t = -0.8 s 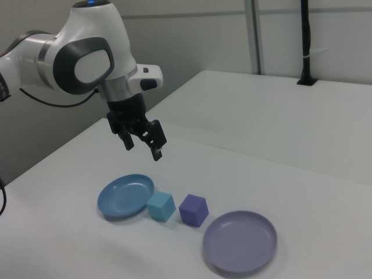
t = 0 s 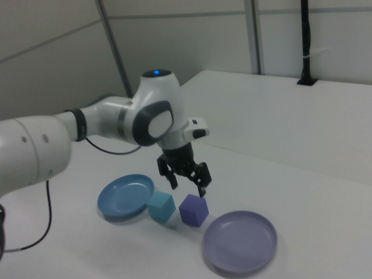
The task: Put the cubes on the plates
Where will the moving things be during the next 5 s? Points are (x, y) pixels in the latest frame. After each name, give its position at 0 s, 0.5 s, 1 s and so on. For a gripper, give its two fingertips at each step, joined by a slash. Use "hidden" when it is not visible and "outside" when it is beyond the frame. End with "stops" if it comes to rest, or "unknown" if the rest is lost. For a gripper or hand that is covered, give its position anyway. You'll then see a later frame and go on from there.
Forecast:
purple cube: (194, 210) (194, 210) (194, 209) (201, 212) (212, 217) (224, 222) (228, 226) (228, 230) stops
gripper: (201, 195)/(176, 188) (213, 210)/(188, 205) (211, 202)/(187, 197) (200, 211)/(179, 206) (217, 200)/(202, 195) (239, 220)/(223, 213) (227, 218)/(202, 210) (182, 204)/(158, 198) (176, 207)/(153, 201) (174, 203)/(151, 198) (164, 204)/(142, 199)

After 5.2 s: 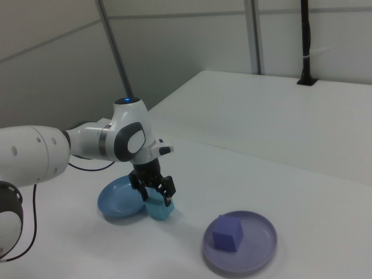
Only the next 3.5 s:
light blue cube: (159, 205) (161, 203) (146, 202) (131, 200) (122, 199) stops
gripper: (168, 205)/(147, 200) (165, 204)/(152, 201) (139, 183)/(127, 181) (132, 187)/(114, 184) (133, 169)/(113, 164) (162, 167)/(142, 157) (169, 168)/(150, 156) (170, 166)/(149, 154)

